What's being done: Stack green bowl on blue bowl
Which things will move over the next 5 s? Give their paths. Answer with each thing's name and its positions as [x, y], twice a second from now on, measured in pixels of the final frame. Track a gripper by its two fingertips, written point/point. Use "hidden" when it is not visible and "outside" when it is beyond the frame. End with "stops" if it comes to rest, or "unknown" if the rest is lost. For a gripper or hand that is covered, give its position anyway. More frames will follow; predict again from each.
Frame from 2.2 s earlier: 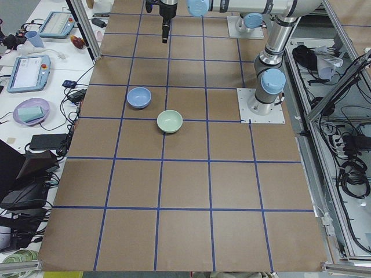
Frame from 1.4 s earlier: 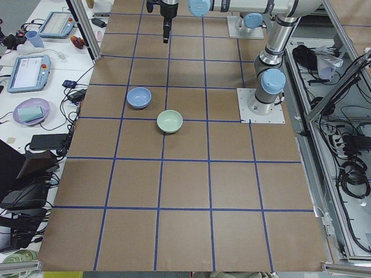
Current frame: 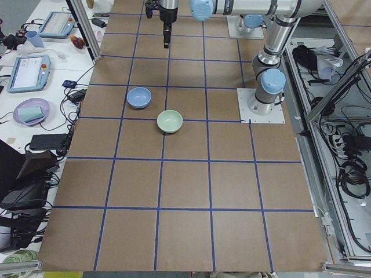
black two-finger gripper: [166, 48]/[166, 41] [166, 72]/[167, 64] [166, 95]/[167, 86] [166, 115]/[167, 105] [167, 126]/[167, 115] [167, 137]/[167, 125] [168, 141]/[168, 129] [169, 140]/[169, 128] [170, 140]/[170, 128] [169, 138]/[169, 129] [168, 135]/[168, 130]

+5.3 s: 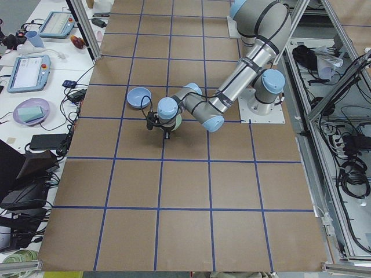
green bowl: [169, 120] [161, 115] [153, 109] [145, 99] [137, 90] [137, 91] [137, 92] [137, 93] [138, 94] stops
black two-finger gripper: [168, 134]/[168, 131] [159, 128]/[159, 125] [150, 122]/[151, 119] [143, 113]/[143, 110] [136, 103]/[136, 100] [135, 103]/[136, 100] [135, 104]/[136, 101] [136, 105]/[136, 102] [136, 106]/[137, 102] [136, 110]/[137, 101] [141, 95]/[141, 86]

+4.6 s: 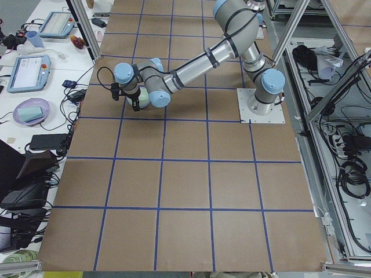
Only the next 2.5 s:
black two-finger gripper: [136, 111]/[137, 100] [142, 90]/[143, 81] [148, 73]/[148, 65] [155, 62]/[155, 55] [161, 51]/[161, 45] [165, 45]/[165, 38]

